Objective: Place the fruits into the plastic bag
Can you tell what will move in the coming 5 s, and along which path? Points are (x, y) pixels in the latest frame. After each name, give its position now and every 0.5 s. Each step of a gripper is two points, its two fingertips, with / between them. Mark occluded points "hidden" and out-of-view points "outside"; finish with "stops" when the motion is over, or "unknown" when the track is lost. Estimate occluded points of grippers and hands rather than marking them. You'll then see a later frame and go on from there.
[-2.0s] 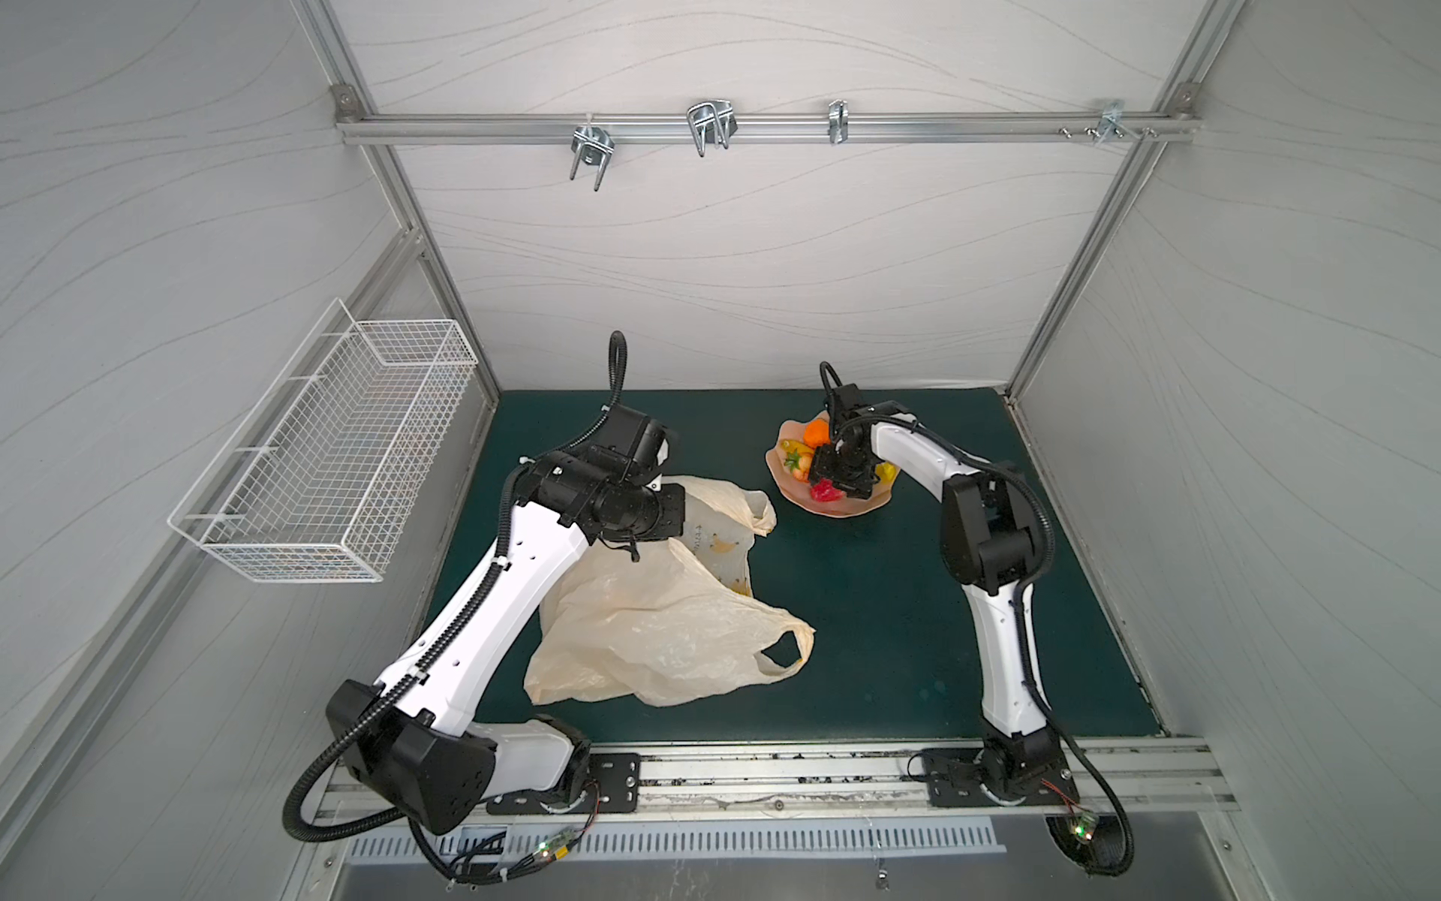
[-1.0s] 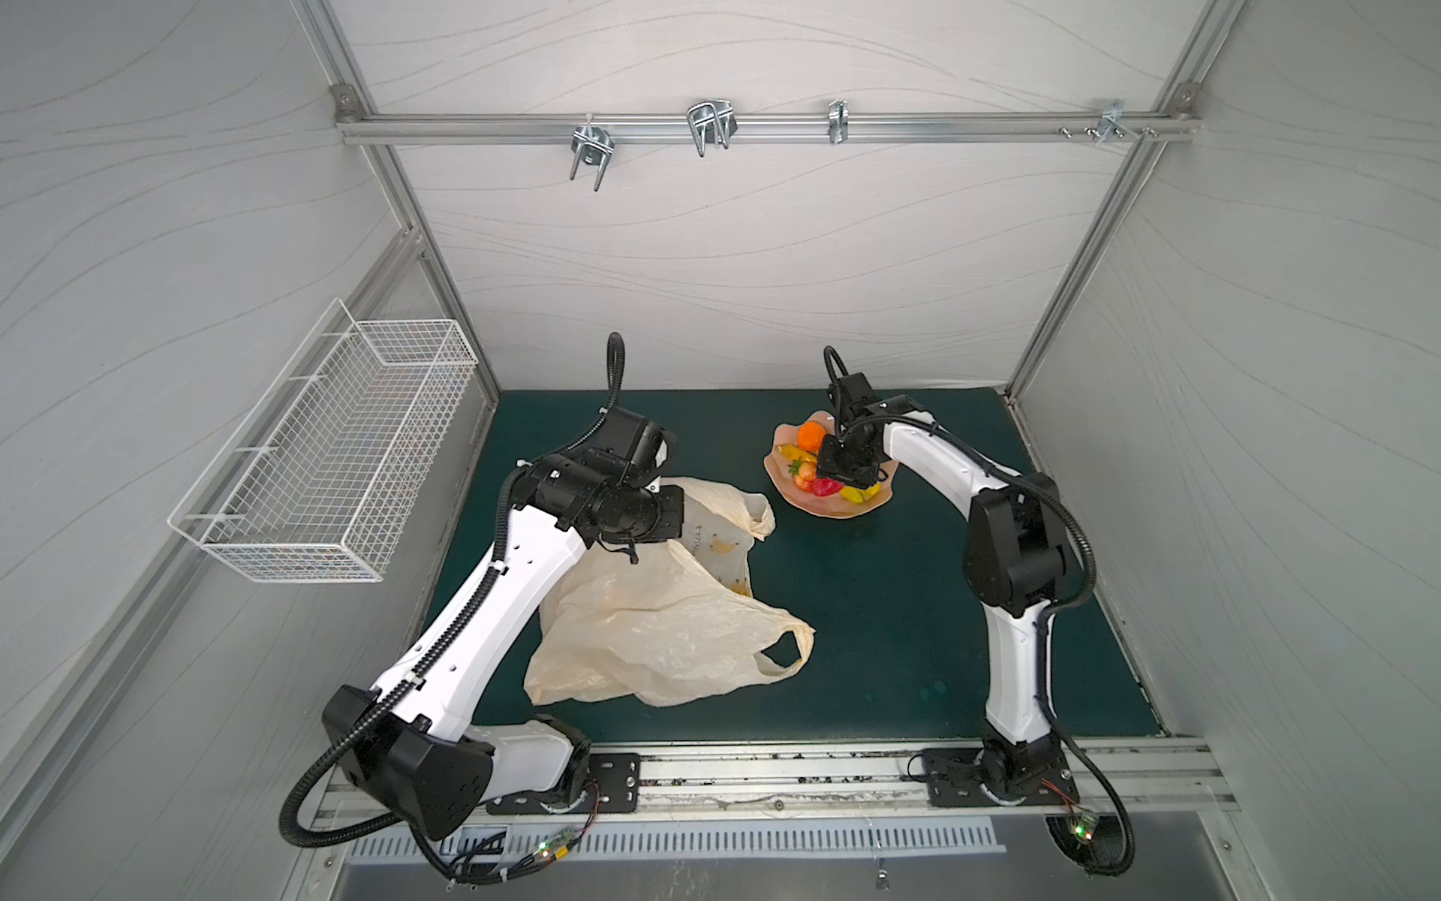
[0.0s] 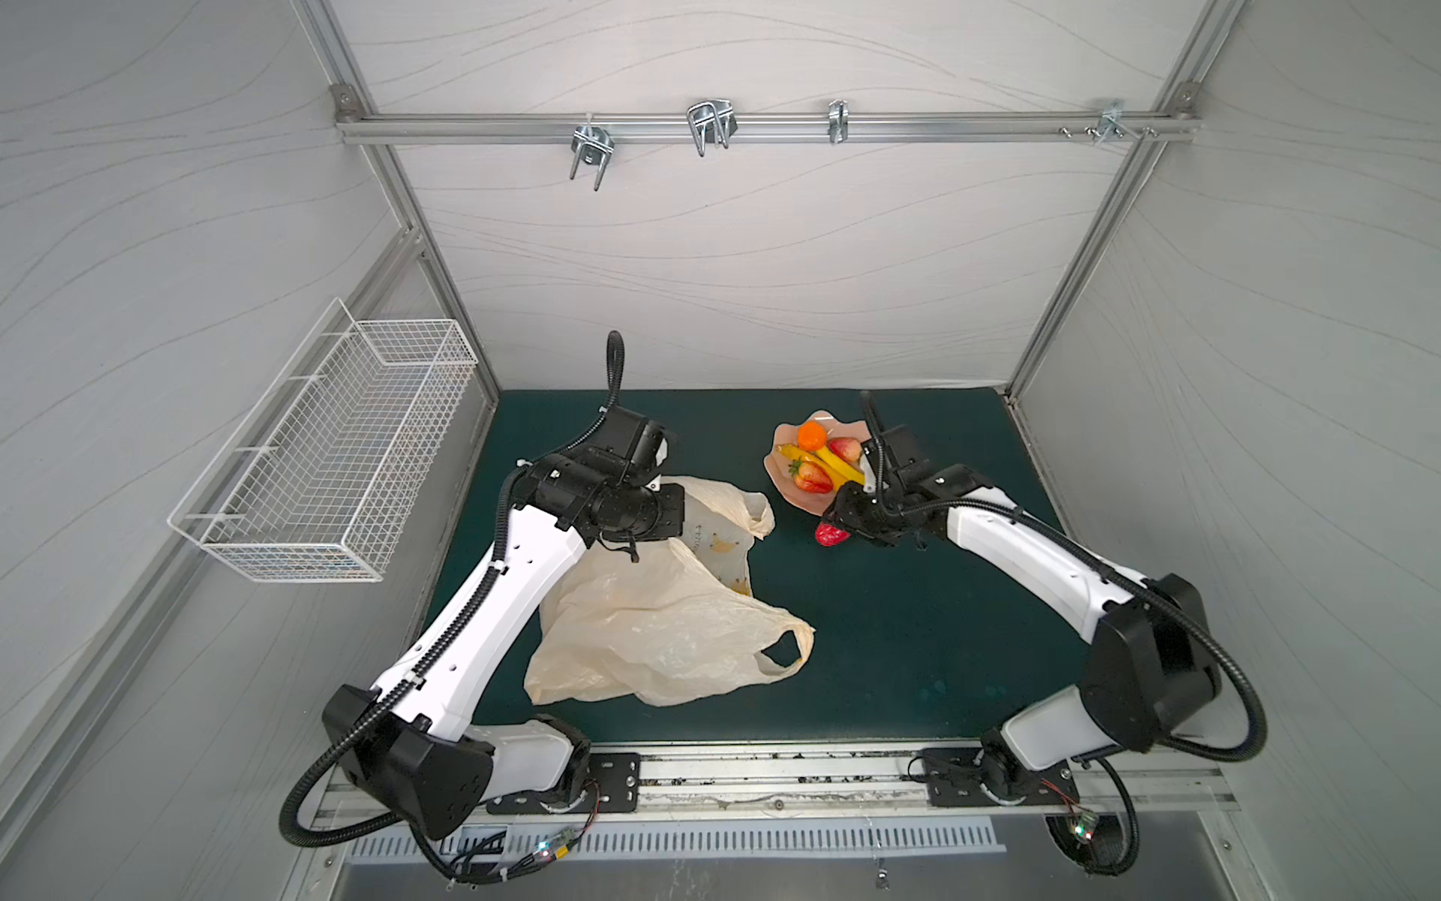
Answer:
red strawberry: (833, 532) (835, 586) (804, 583) hidden hidden hidden hidden hidden hidden hidden hidden
robot's right gripper: (824, 519)/(847, 530) (827, 572)/(848, 586) (795, 569)/(812, 585) (735, 579)/(751, 594) (679, 583)/(695, 596) (635, 602)/(652, 617) (613, 606)/(641, 632) (622, 596)/(657, 633) (663, 565)/(694, 603) (709, 540)/(742, 577) (753, 531)/(791, 562)

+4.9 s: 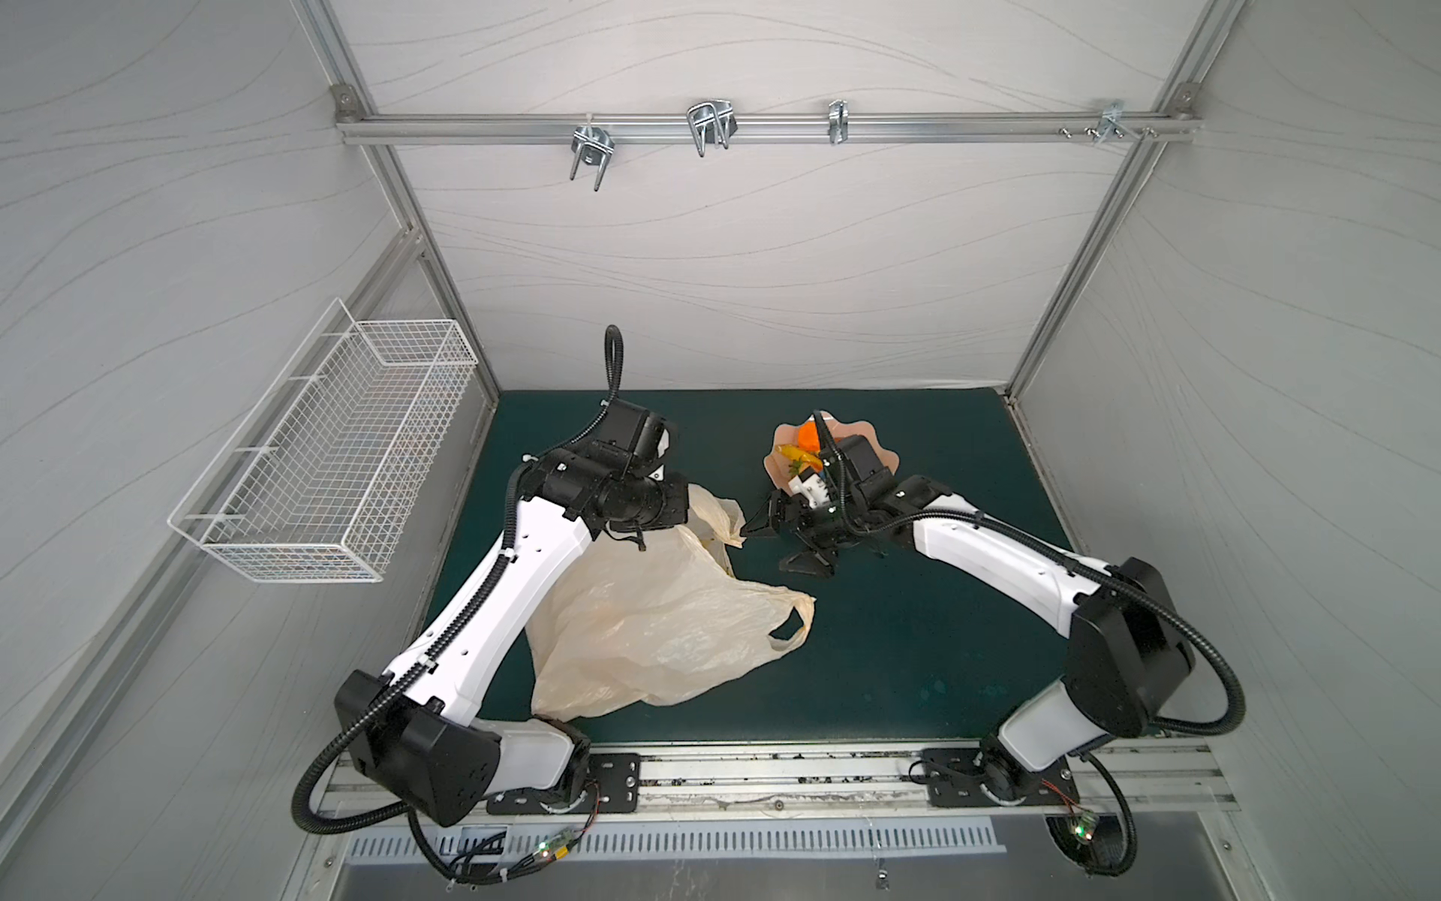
red-orange strawberry: hidden hidden hidden hidden (811, 478) (809, 479) (808, 480) (815, 480) (817, 469) (819, 488) (829, 527)
robot's right gripper: (743, 533)/(780, 566) (781, 518)/(823, 544) (792, 483)/(833, 490) (792, 473)/(831, 472) (790, 475)/(826, 473) (790, 481)/(823, 480) (793, 479)/(820, 479) (798, 482)/(823, 482) (801, 469)/(826, 471) (801, 484)/(826, 488) (813, 523)/(838, 530)

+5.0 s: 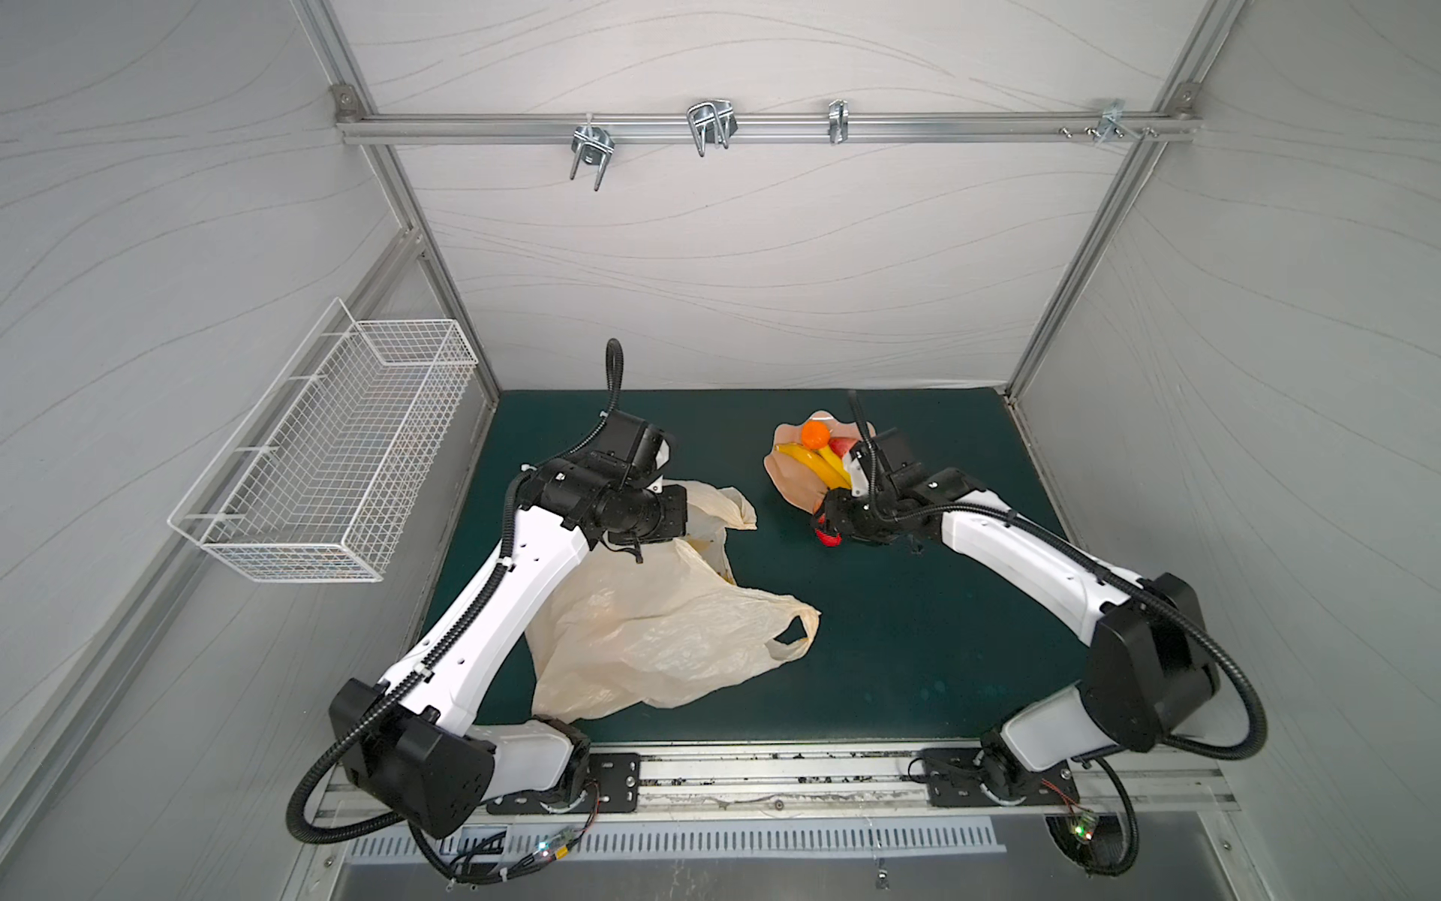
red-orange strawberry: (829, 527) (831, 561) (782, 561) hidden hidden hidden hidden hidden hidden hidden hidden
robot's right gripper: (813, 523)/(838, 530) (817, 559)/(839, 571) (776, 549)/(793, 564) (702, 572)/(718, 586) (650, 602)/(667, 617) (641, 619)/(662, 638) (644, 590)/(676, 621) (672, 565)/(701, 600) (703, 538)/(733, 572) (729, 529)/(764, 559) (758, 513)/(796, 540)

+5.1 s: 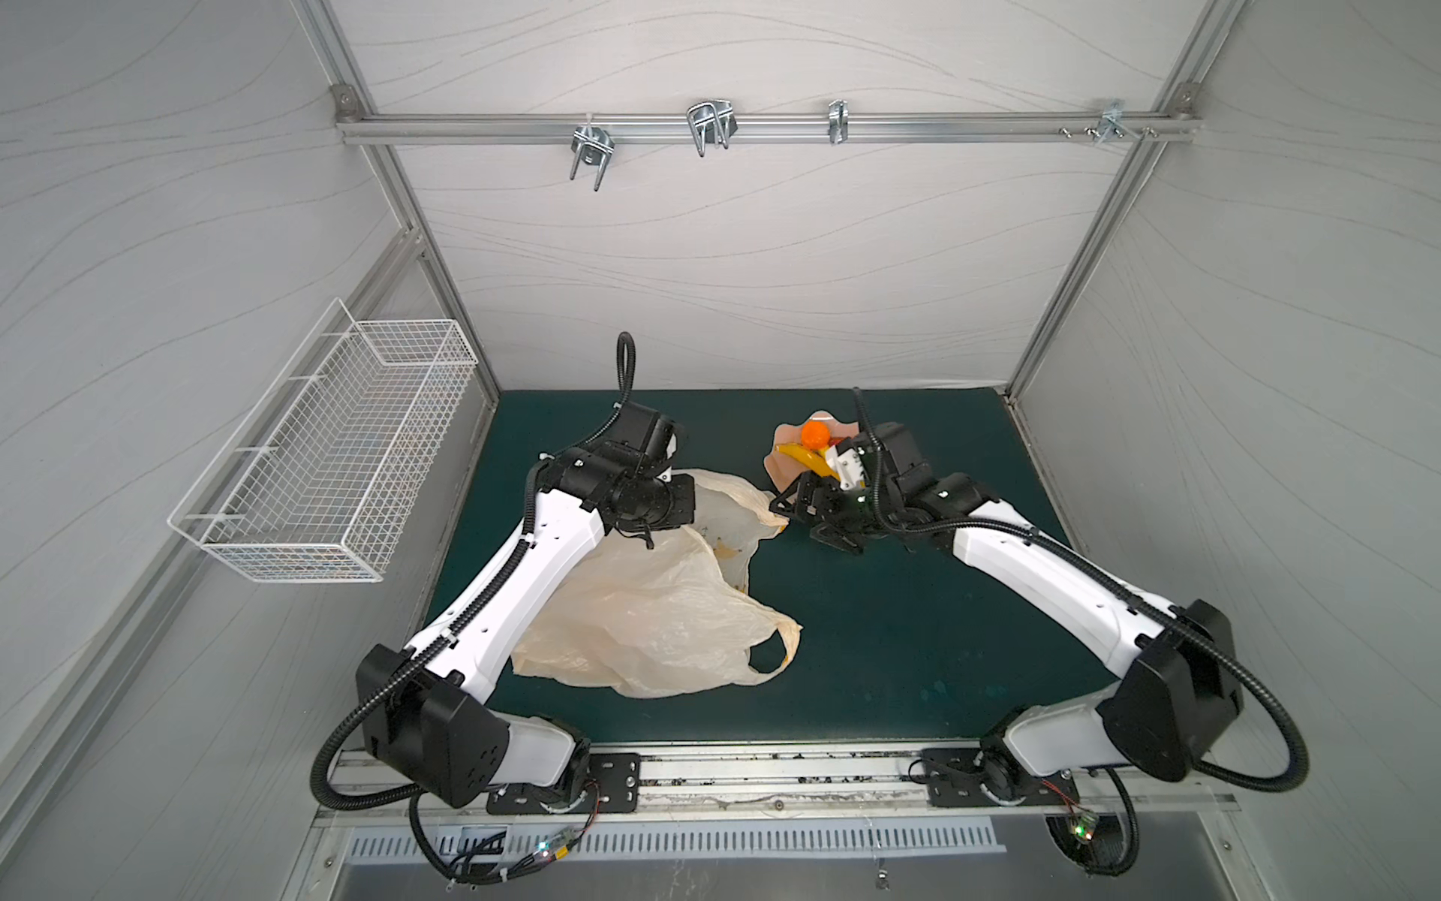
yellow banana: (844, 471) (844, 471) (844, 471) (844, 471) (843, 470) (837, 468) (832, 464) (830, 453) (827, 441) (823, 487) (811, 536)
robot's right gripper: (772, 508)/(810, 534) (806, 493)/(840, 504) (813, 483)/(843, 480) (821, 483)/(847, 479) (819, 486)/(843, 482) (818, 494)/(843, 489) (822, 494)/(834, 492) (818, 476)/(831, 474) (815, 464)/(828, 465) (822, 517)/(833, 520) (808, 575)/(818, 576)

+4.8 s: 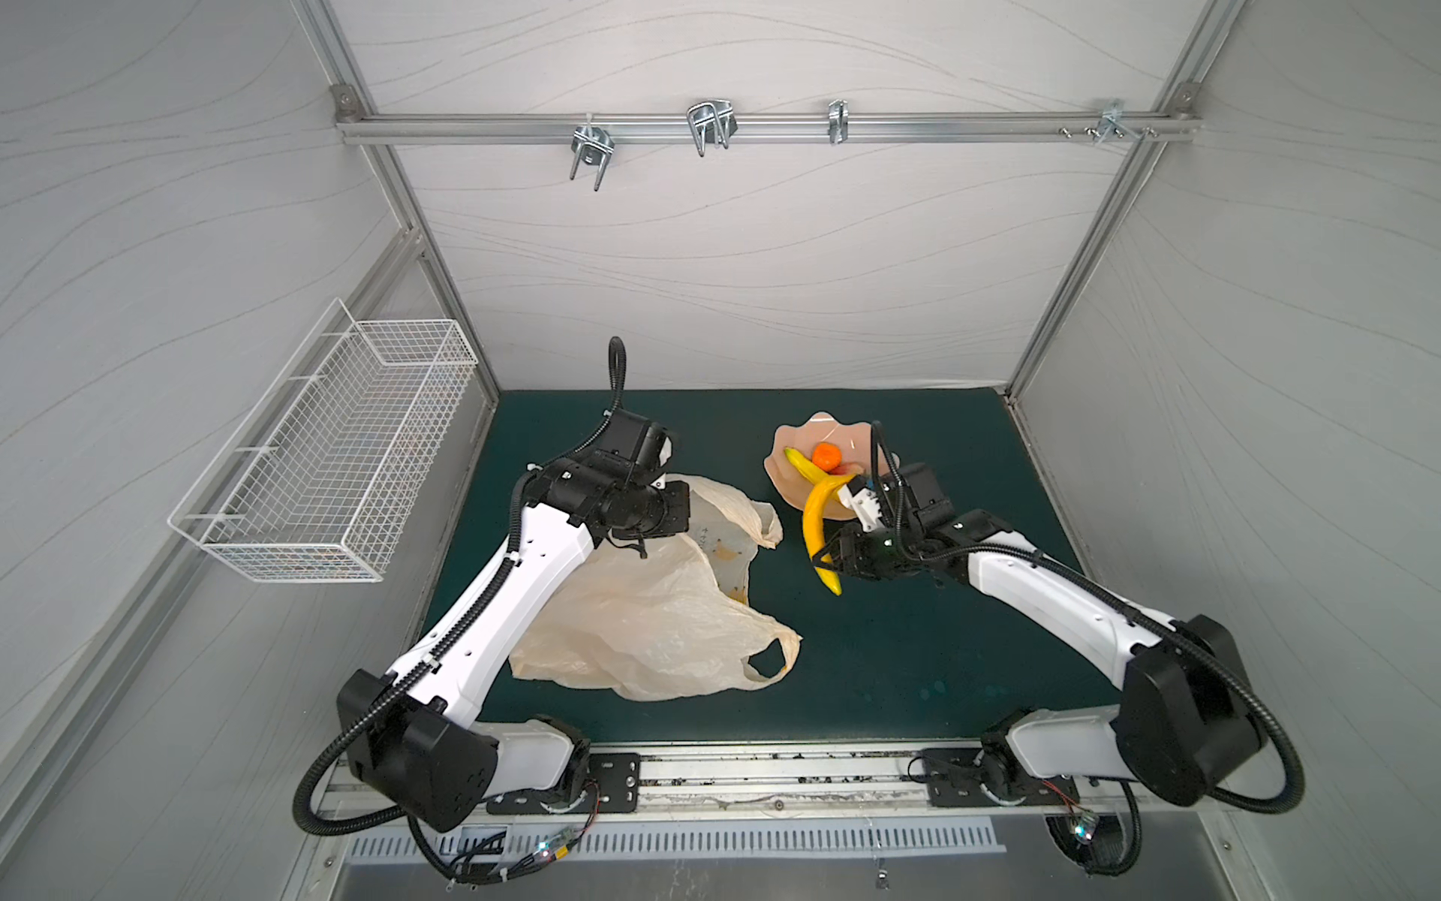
yellow banana: (819, 527) (782, 550) (742, 568) (710, 562) hidden hidden hidden hidden hidden hidden hidden
robot's right gripper: (813, 563)/(824, 566) (784, 598)/(794, 596) (756, 630)/(765, 624) (722, 625)/(731, 620) (671, 606)/(679, 606) (639, 591)/(647, 596) (643, 589)/(671, 612) (664, 562)/(690, 587) (704, 557)/(733, 575) (761, 551)/(798, 561) (803, 534)/(844, 543)

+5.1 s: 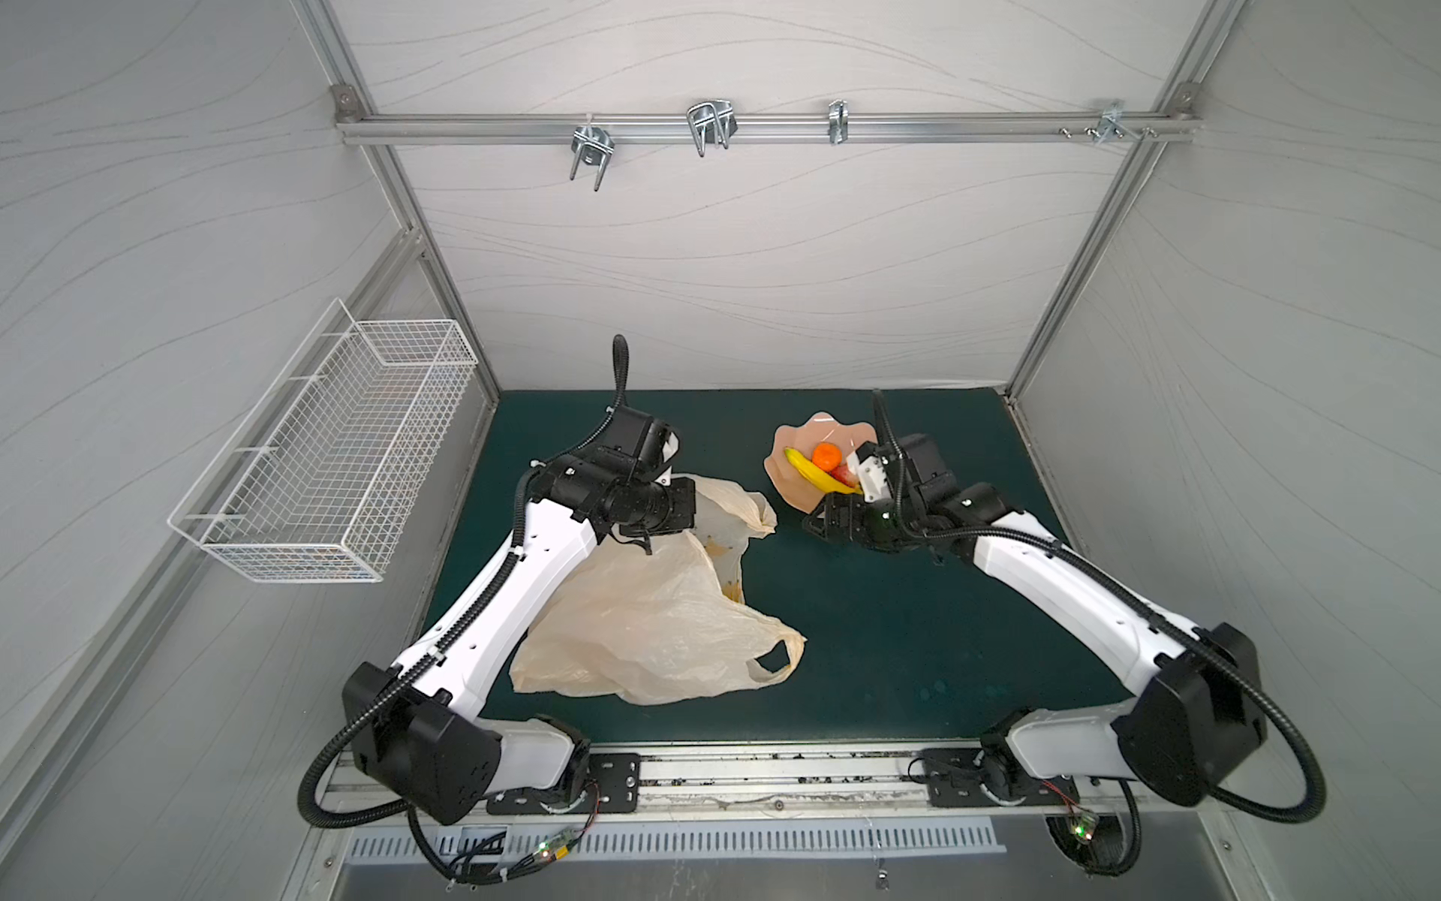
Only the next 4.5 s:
robot's right gripper: (805, 524)/(847, 534) (816, 489)/(855, 489) (810, 474)/(839, 470) (811, 486)/(837, 481) (808, 488)/(833, 483) (809, 486)/(835, 480) (808, 476)/(837, 469) (811, 487)/(834, 481) (816, 487)/(830, 484) (808, 456)/(822, 457)

